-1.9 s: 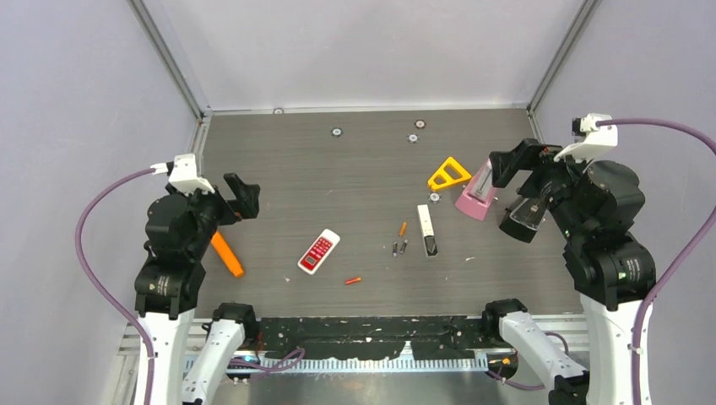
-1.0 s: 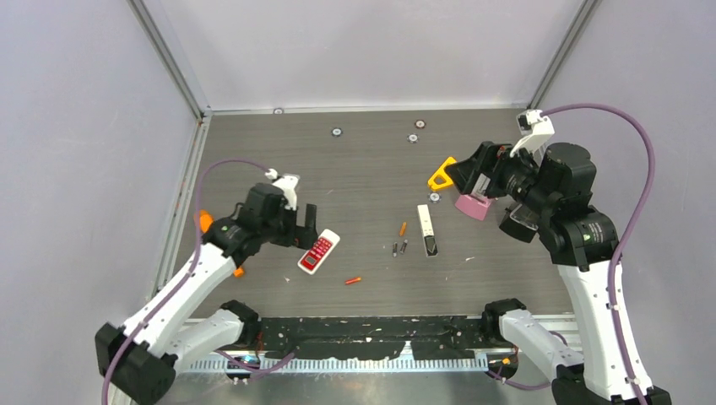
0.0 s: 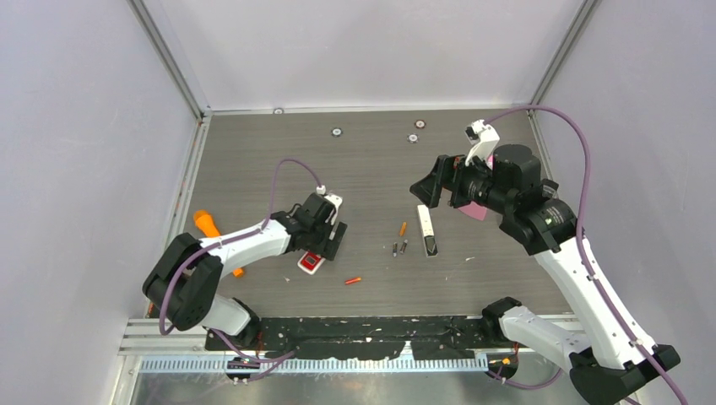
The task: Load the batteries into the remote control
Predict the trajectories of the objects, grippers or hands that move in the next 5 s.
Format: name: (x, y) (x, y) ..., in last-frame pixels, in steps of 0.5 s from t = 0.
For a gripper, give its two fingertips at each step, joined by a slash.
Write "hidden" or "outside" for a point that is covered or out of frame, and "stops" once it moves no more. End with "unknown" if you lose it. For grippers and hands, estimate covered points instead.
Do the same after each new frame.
white and red remote control: (319, 251) (319, 251) (326, 242) (338, 233) (341, 228) (341, 225) (343, 222) (348, 218) (351, 219) (351, 225) (354, 244)
robot's left gripper: (309, 242)/(333, 252) (316, 244)/(333, 251) (323, 237)/(336, 243) (337, 223)/(348, 234) (340, 224)/(350, 238) (332, 218)/(350, 243) (331, 224)/(346, 251) (329, 211)/(338, 221) (332, 217)/(336, 221) (335, 231)/(338, 237) (346, 254)/(348, 260)
robot's right gripper: (412, 188)/(441, 182) (412, 189)/(440, 185) (411, 193)/(439, 189) (368, 224)/(391, 219) (346, 225)/(362, 224) (347, 223)/(352, 224) (352, 217)/(356, 221) (355, 212)/(358, 218) (349, 208)/(359, 226) (367, 204)/(382, 222) (378, 238)/(391, 213)

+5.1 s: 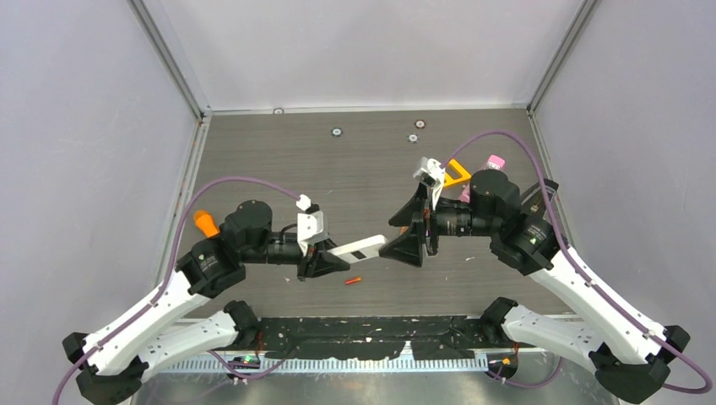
white and red remote control: (356, 251) (364, 257) (360, 258) (354, 251) (349, 212) (337, 208) (333, 208) (330, 207) (330, 208) (326, 210) (323, 212)
white battery cover: (377, 247) (385, 255) (382, 255) (379, 247) (378, 216) (363, 216) (358, 217) (356, 216) (355, 217) (352, 219) (350, 221)
robot's left gripper: (349, 259)/(349, 266) (352, 268)/(352, 274) (350, 269)/(350, 276) (338, 235)/(346, 269) (331, 209)/(341, 226) (326, 195)/(330, 203) (329, 198)/(331, 200) (329, 199)/(330, 200) (330, 202)/(331, 202) (324, 203)/(325, 203) (319, 205)/(319, 206)
robot's right gripper: (380, 251)/(388, 222) (378, 253)/(378, 240) (376, 259)/(375, 241) (372, 249)/(372, 242) (370, 214)/(370, 209) (356, 214)/(357, 212) (352, 211)/(353, 210) (350, 210)/(351, 210) (342, 219)/(346, 217) stops

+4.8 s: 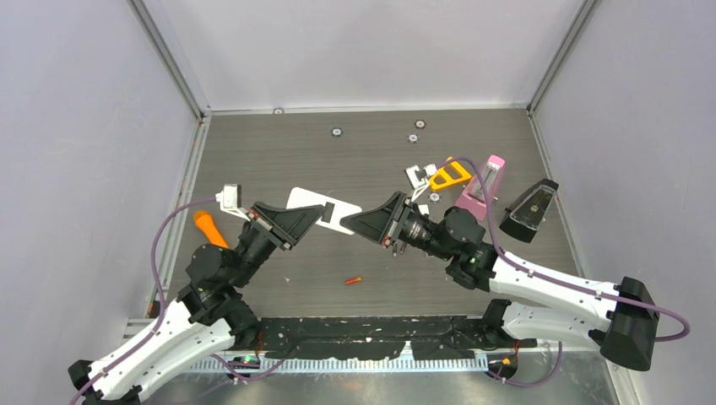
white and red remote control: (323, 210) (323, 217) (321, 216) (317, 210) (317, 210) (295, 216) (293, 219) (294, 219) (298, 222) (310, 223) (320, 226)
white battery cover: (350, 219) (349, 224) (348, 222) (347, 214) (348, 214) (353, 214) (345, 239) stops
robot's left gripper: (320, 203)/(320, 203) (317, 211)/(317, 211) (310, 203)/(310, 203) (309, 201)/(309, 201) (314, 205)/(317, 206) (294, 211)/(299, 212) (293, 215)/(297, 216) (294, 216)/(298, 216) (299, 218)/(303, 219) (309, 217)/(311, 218) (321, 221)/(323, 222)
robot's right gripper: (342, 219)/(343, 218) (342, 226)/(342, 226) (344, 220)/(346, 220) (344, 216)/(347, 216) (344, 216)/(345, 216) (349, 216)/(351, 217) (344, 242)/(346, 242) (335, 244)/(349, 246) (344, 241)/(367, 244) (337, 235)/(344, 229) (334, 232)/(337, 230)

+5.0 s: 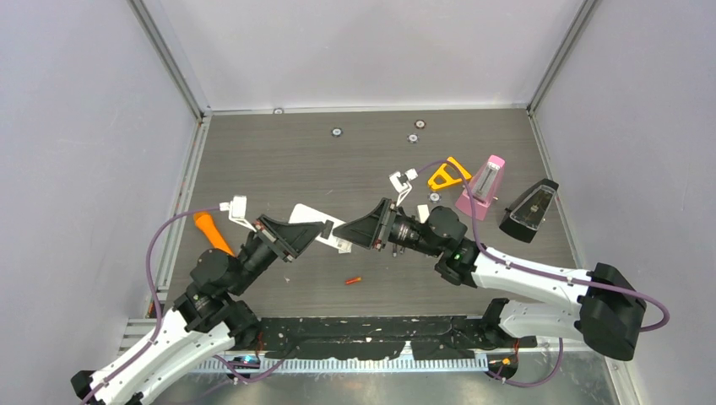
white and red remote control: (321, 226) (320, 224) (321, 223) (325, 231) (316, 236) (310, 234) (299, 230) (282, 225) stops
robot's left gripper: (322, 222)/(323, 222) (324, 219)/(326, 220) (326, 219)/(328, 220) (322, 220)/(324, 220) (316, 224)/(320, 225) (309, 222)/(312, 222) (300, 221)/(303, 220) (277, 218)/(281, 216) (273, 220)/(277, 218) stops
robot's right gripper: (334, 231)/(337, 229) (334, 227)/(334, 228) (335, 224)/(335, 226) (340, 228)/(346, 236) (370, 237)/(393, 230) (359, 271)/(370, 252) (348, 287)/(351, 270) (346, 288)/(348, 274) (347, 283)/(350, 269) (349, 281)/(353, 264) (355, 278)/(357, 272)

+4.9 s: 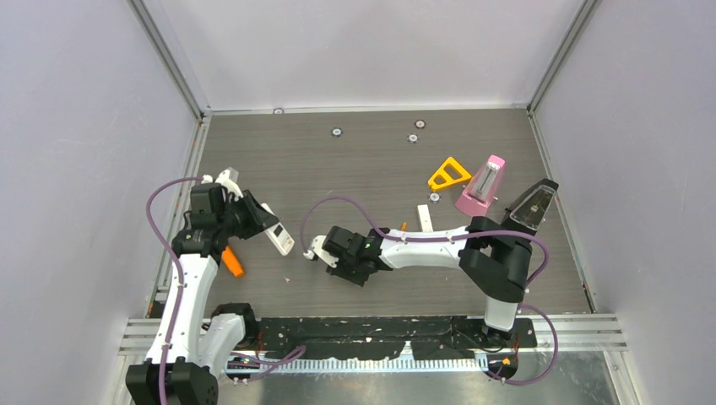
white and red remote control: (276, 228) (287, 230) (315, 244) (319, 247) (320, 253) stops
orange battery: hidden hidden (338, 253) (332, 268) (324, 276) (320, 278) (319, 281) (319, 283) hidden hidden (322, 280)
robot's left gripper: (271, 221)/(275, 219) (285, 222)/(289, 221) (316, 235)/(318, 234) (324, 236)/(326, 235) (323, 244)/(325, 243) stops
robot's right gripper: (354, 278)/(357, 271) (357, 268)/(359, 265) (337, 257)/(339, 252) (328, 277)/(328, 272) (324, 279)/(324, 274) (318, 281)/(318, 276) (317, 284)/(317, 279) (318, 284)/(317, 278) (318, 285)/(317, 277) (318, 293)/(317, 275) (316, 303)/(318, 270)

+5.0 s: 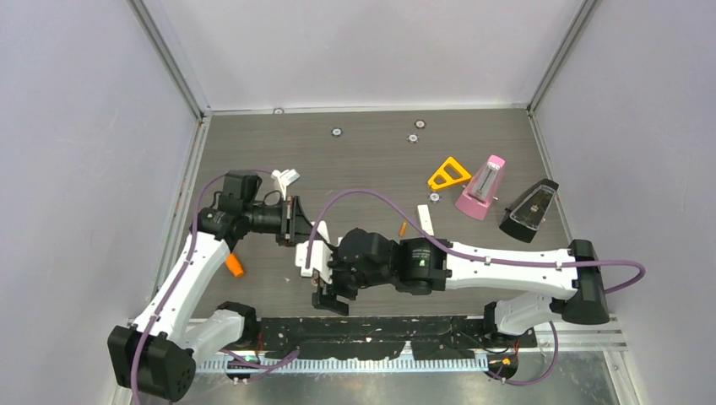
orange battery: (322, 280) (323, 281) (324, 279) (327, 274) (329, 271) (329, 270) (330, 268) (330, 268) (331, 268) (339, 320) (340, 325)
robot's right gripper: (316, 303)/(318, 268) (317, 281)/(332, 246) (323, 264)/(350, 251) (330, 261)/(354, 254) (334, 262)/(356, 255) (334, 263)/(355, 256) (336, 263)/(354, 259) (335, 263)/(357, 259) (331, 265)/(356, 259) (319, 273)/(343, 265) (336, 275)/(359, 262)

